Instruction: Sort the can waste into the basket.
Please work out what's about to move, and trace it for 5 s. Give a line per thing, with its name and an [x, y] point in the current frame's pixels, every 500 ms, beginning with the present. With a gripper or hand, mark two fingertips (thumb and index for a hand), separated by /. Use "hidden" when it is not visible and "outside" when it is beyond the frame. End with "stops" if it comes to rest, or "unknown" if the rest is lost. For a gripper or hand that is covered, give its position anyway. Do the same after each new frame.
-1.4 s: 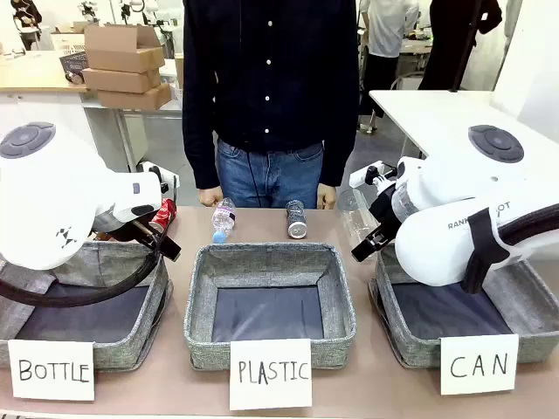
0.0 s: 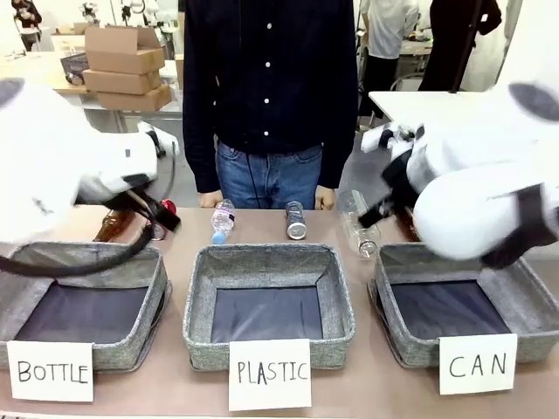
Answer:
brown glass bottle: [114, 221] [114, 221] [114, 221] [114, 221] [114, 221] [112, 223] [192, 79] [227, 2] [165, 115] [102, 233] [86, 300]
hand on the left: [221, 203]/[213, 209] [220, 202]/[212, 209] [219, 202]/[211, 209] [199, 205]/[186, 211] [150, 213]/[126, 217] [129, 220]/[100, 221] [179, 61]/[193, 80] [210, 0]/[230, 3] [166, 108]/[156, 113] [120, 221]/[83, 230] [104, 280]/[61, 294]
robot's left gripper: [176, 231]/[145, 211] [161, 197]/[127, 170] [156, 177]/[142, 165] [66, 139]/[91, 155] [69, 145]/[91, 164] [61, 144]/[84, 163] stops
robot's right gripper: [392, 207]/[361, 225] [434, 173]/[399, 198] [428, 181]/[403, 180] [474, 170]/[484, 128] [478, 172]/[488, 127] [480, 174]/[491, 129] [461, 182]/[433, 161] [475, 187]/[435, 185] [464, 186]/[426, 185] [426, 175]/[390, 174] [319, 198]/[286, 192]

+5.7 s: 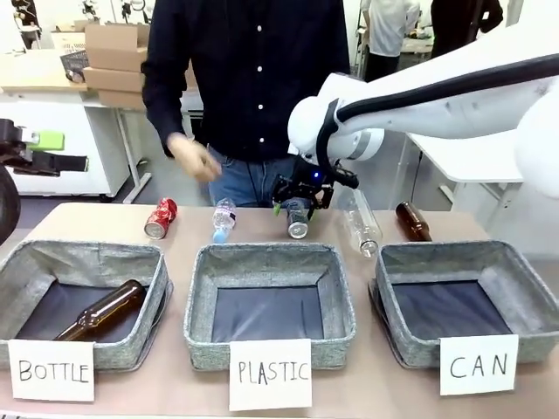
small plastic bottle with blue cap: [224, 220] [224, 220] [224, 220] [224, 220] [223, 220] [229, 181] [244, 81] [254, 43] [249, 234] [246, 306] [245, 306]
black Pepsi can: [296, 219] [296, 219] [296, 219] [295, 218] [305, 208] [336, 212] [395, 243] [439, 270] [436, 298] [438, 314] [438, 314]
hand on the left: [218, 168]/[212, 178] [211, 197]/[204, 206] [207, 204]/[200, 212] [212, 203]/[205, 211] [225, 211]/[210, 218] [236, 179]/[221, 183] [239, 79]/[243, 83] [238, 35]/[259, 42] [251, 215]/[245, 239] [254, 203]/[238, 223] [239, 159]/[232, 170]
hand on the right: outside [308, 202]/[314, 208] [308, 202]/[314, 208] outside outside [322, 206]/[328, 210] [319, 207]/[326, 211] [317, 208]/[325, 212] [320, 205]/[325, 209] [317, 205]/[324, 209] [313, 207]/[322, 210]
robot's right gripper: [306, 218]/[275, 212] [306, 220]/[275, 216] [301, 225]/[281, 223] [299, 225]/[285, 223] [301, 222]/[288, 220] [339, 208]/[325, 208] [425, 276]/[414, 275] [445, 274]/[425, 269] [445, 274]/[420, 266] [442, 271]/[416, 260] [425, 216]/[432, 175]

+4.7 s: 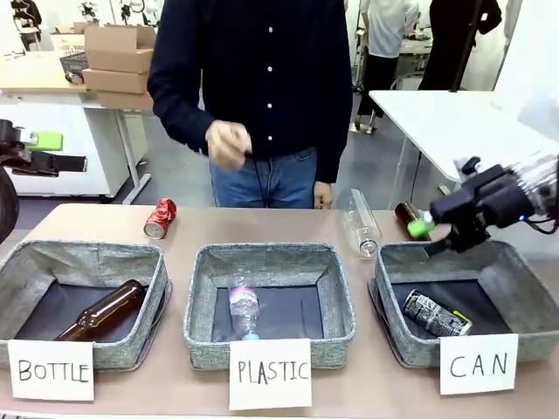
small plastic bottle with blue cap: [245, 306] [245, 306] [245, 306] [245, 306] [245, 306] [245, 306] [245, 306] [245, 306] [245, 306] [242, 306] [233, 306]
large clear plastic bottle: [359, 223] [359, 223] [359, 223] [359, 223] [360, 223] [361, 223] [328, 135] [280, 41] [272, 157] [269, 266] [280, 308]
hand on the left: [248, 147]/[240, 160] [233, 166]/[226, 177] [219, 186]/[212, 195] [204, 206]/[197, 213] [211, 205]/[204, 212] [217, 204]/[210, 211] [221, 204]/[213, 210] [221, 204]/[214, 210] [219, 204]/[211, 210] [217, 203]/[209, 210] [214, 203]/[206, 210]
hand on the right: [315, 207]/[324, 210] [312, 207]/[320, 210] [308, 207]/[316, 210] [304, 207]/[312, 210] [319, 211]/[336, 213] [334, 215]/[361, 215] [309, 127]/[340, 124] [268, 29]/[299, 28] [266, 133]/[300, 155] [267, 232]/[298, 268] [288, 253]/[296, 269]
robot's left gripper: [63, 144]/[85, 163] [62, 144]/[85, 163] [62, 144]/[85, 163] [62, 144]/[85, 163] [101, 139]/[92, 146] [141, 156]/[111, 155] [146, 156]/[116, 155] [172, 187]/[142, 188] [175, 213]/[145, 214] [171, 219]/[153, 220] [171, 221]/[157, 221]
robot's right gripper: [428, 254]/[412, 232] [425, 224]/[426, 186] [424, 232]/[421, 197] stops

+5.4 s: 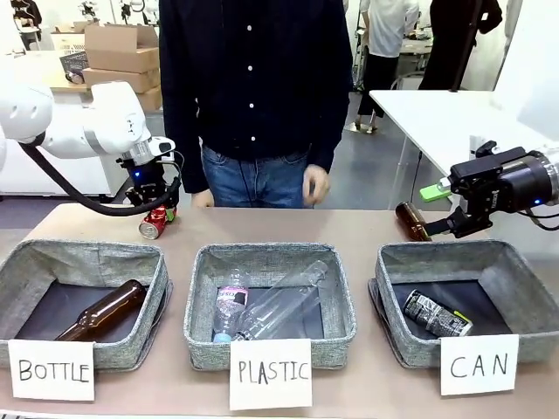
crushed red can: [157, 219] [152, 183] [116, 200] [131, 202] [314, 206] [432, 226] [458, 245] [443, 299] [453, 314] [460, 315] [460, 315]
black Pepsi can: [438, 314] [438, 314] [438, 314] [438, 314] [438, 314] [438, 314] [438, 314] [450, 302] [454, 293] stops
brown glass bottle: [414, 223] [414, 223] [414, 223] [414, 223] [414, 223] hidden hidden [265, 14] [268, 10] stops
hand on the right: [306, 196]/[311, 203] [303, 206]/[311, 209] [305, 207]/[313, 210] [314, 207]/[322, 210] outside outside outside [267, 4]/[262, 15] [268, 0]/[262, 5] stops
robot's left gripper: [171, 220]/[157, 221] [167, 182]/[155, 183] [95, 232]/[98, 226] [126, 214]/[127, 209] [336, 195]/[338, 183] [467, 261]/[467, 244] [473, 256]/[473, 240] [469, 261]/[470, 235] [461, 247]/[461, 214] [354, 198]/[342, 184] [195, 121]/[182, 142]
robot's right gripper: [425, 231]/[422, 196] [425, 231]/[422, 196] [425, 231]/[422, 196] [430, 225]/[426, 190] [557, 211]/[547, 174] outside outside outside outside [545, 212]/[537, 174] [399, 176]/[395, 133]

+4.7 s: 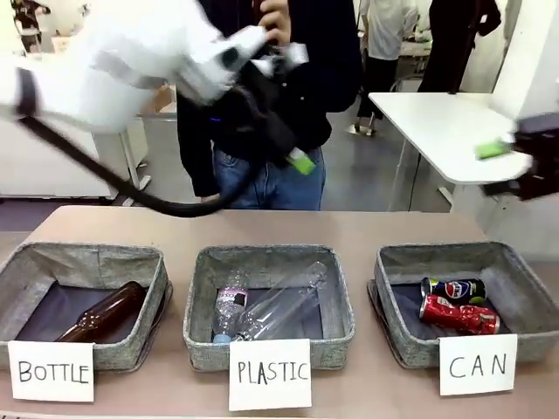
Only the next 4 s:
brown glass bottle: [265, 9] [266, 6] [264, 7] [250, 4] [152, 131] [66, 280] [70, 310] stops
hand on the left: [222, 205]/[214, 211] [221, 203]/[213, 209] [243, 60]/[254, 69] [240, 1]/[263, 13] [155, 130]/[151, 134] [74, 277]/[41, 277] [94, 285]/[65, 293] [155, 241]/[138, 249] [204, 206]/[197, 213]
hand on the right: [266, 0]/[260, 6] [264, 0]/[259, 2] [264, 0]/[258, 2] [280, 62]/[278, 80] [301, 154]/[304, 169] [310, 203]/[314, 206] [306, 201]/[310, 205] [302, 204]/[309, 208] [299, 207]/[307, 210]
robot's left gripper: [300, 163]/[283, 162] [123, 115]/[119, 148] [63, 120]/[74, 157] [76, 116]/[84, 154] stops
robot's right gripper: [473, 188]/[468, 149] [385, 171]/[381, 129] stops

